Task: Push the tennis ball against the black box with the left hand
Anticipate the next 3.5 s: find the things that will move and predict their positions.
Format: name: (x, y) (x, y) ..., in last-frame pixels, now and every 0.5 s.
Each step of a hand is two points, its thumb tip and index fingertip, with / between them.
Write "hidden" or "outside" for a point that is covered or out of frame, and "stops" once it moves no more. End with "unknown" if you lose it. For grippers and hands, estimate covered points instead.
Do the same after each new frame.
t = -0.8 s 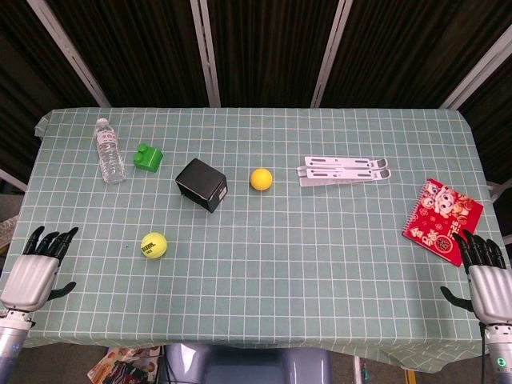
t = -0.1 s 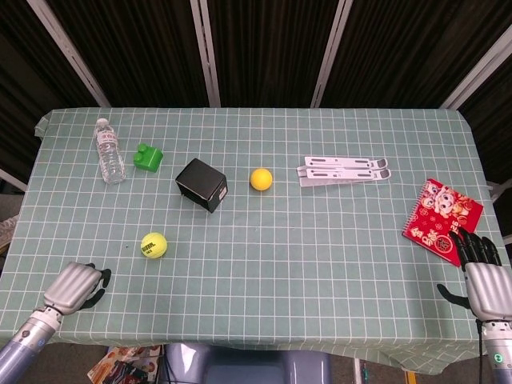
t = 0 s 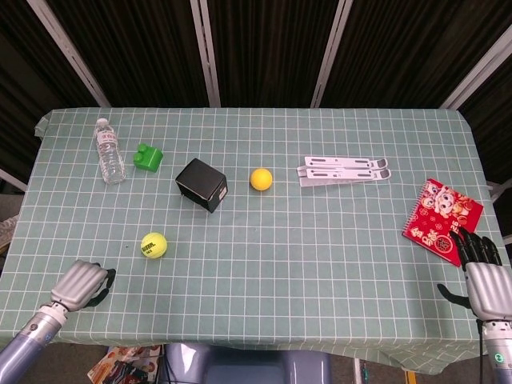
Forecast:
yellow tennis ball: (154, 246) (154, 246) (160, 239) (170, 227) (176, 215) (185, 203) (192, 197) hidden
left robot hand: (107, 290)/(108, 286) (133, 280)/(134, 274) (149, 270)/(150, 264) (155, 254)/(158, 246) (164, 244)/(167, 235) (172, 236)/(175, 226) (175, 232)/(181, 219) (179, 231)/(187, 210)
right robot hand: (438, 285)/(450, 232) (439, 285)/(451, 232) (439, 286)/(451, 232) (438, 286)/(451, 232) (440, 288)/(452, 233) (440, 291)/(452, 236) (441, 293)/(452, 239) (440, 295)/(451, 240)

